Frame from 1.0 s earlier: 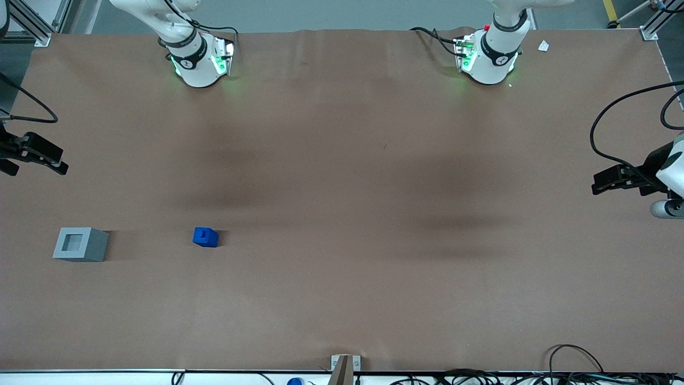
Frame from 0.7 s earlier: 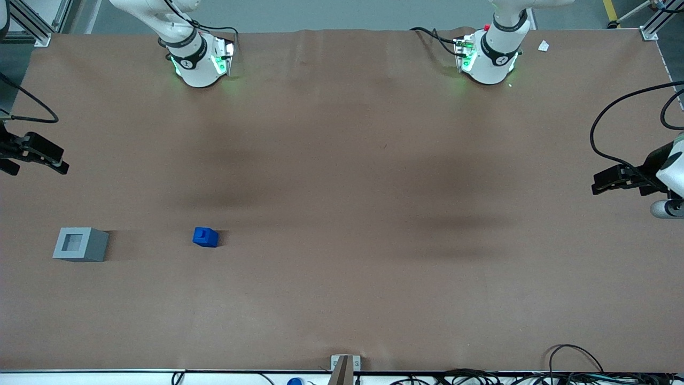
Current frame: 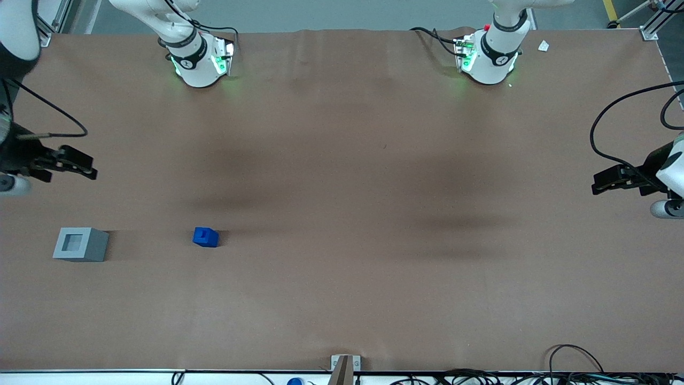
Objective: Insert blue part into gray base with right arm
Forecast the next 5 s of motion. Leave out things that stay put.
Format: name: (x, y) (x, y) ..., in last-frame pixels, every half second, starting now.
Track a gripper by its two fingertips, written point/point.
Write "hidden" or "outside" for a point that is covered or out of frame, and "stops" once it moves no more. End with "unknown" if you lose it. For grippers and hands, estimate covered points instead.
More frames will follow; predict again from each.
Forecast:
blue block part: (205, 237) (205, 237) (205, 237) (205, 237) (205, 237) (205, 237) (202, 239) (167, 246) (115, 247) (84, 244) (67, 242)
gripper: (55, 179)/(96, 176) (111, 207)/(147, 204) (148, 229)/(180, 228) (178, 242)/(208, 241) (186, 241)/(214, 239) (189, 237)/(214, 236) (193, 237)/(209, 238) (154, 244)/(170, 246) (102, 245)/(118, 248) (69, 241)/(86, 242) (52, 241)/(69, 241)

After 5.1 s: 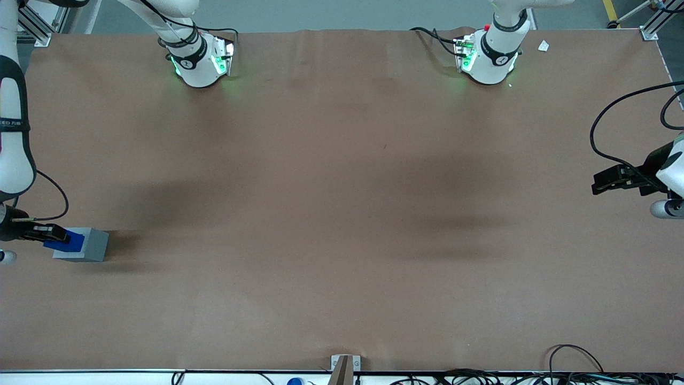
gripper: (52, 241)/(69, 241) (52, 239)/(69, 238) (50, 241)/(66, 241) (47, 240)/(63, 241) (46, 240)/(62, 240) (50, 240)/(67, 240) (52, 239)/(68, 240) (55, 240)/(71, 240) (28, 244)/(60, 243) (28, 240)/(66, 237) (42, 209)/(80, 208)

